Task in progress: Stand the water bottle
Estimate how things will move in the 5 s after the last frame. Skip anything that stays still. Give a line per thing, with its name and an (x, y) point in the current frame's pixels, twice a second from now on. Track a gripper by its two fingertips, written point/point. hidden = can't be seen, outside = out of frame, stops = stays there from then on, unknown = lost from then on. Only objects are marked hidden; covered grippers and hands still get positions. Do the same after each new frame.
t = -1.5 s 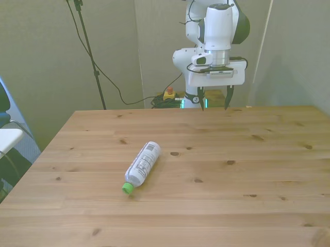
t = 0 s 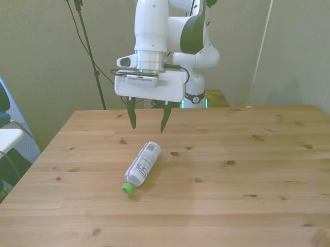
plastic bottle with green cap: (142, 166) (142, 166) (142, 166) (142, 166) (142, 166) (141, 165) (143, 163) (157, 158) (187, 146) (196, 158) (206, 176)
gripper: (136, 125)/(161, 129) (121, 154)/(147, 160) (118, 174)/(144, 182) (118, 183)/(143, 191) (116, 182)/(141, 191) (117, 183)/(137, 190) (126, 181)/(133, 184) (138, 154)/(146, 156) (172, 127)/(181, 130) (196, 137)/(205, 141) (202, 153)/(211, 158)

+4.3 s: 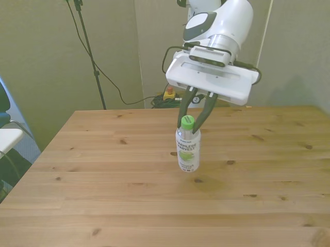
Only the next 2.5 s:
plastic bottle with green cap: (188, 146) (208, 175) (204, 178) (200, 180) stops
gripper: (182, 126)/(190, 129) (205, 151)/(215, 155) (200, 157)/(209, 161) (197, 155)/(211, 162) (185, 135)/(212, 147) (182, 112)/(209, 119)

